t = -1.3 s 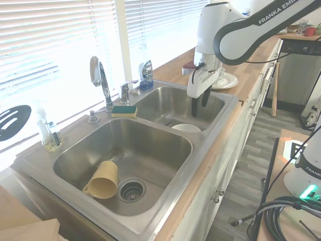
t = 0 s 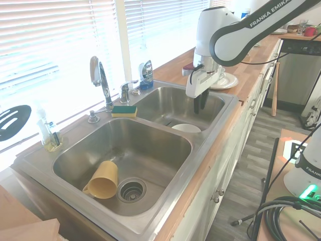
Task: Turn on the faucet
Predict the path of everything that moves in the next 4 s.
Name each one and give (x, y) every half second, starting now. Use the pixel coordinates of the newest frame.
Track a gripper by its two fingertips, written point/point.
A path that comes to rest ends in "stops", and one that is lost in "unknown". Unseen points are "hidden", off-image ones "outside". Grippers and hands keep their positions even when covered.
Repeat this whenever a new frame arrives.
gripper: (203, 109)/(197, 114) (194, 108)/(192, 110) (162, 101)/(162, 101) (141, 95)/(141, 95) (137, 91)/(137, 91) (126, 81)/(126, 81) (127, 77)/(127, 77) (139, 91)/(139, 91) (169, 100)/(169, 100)

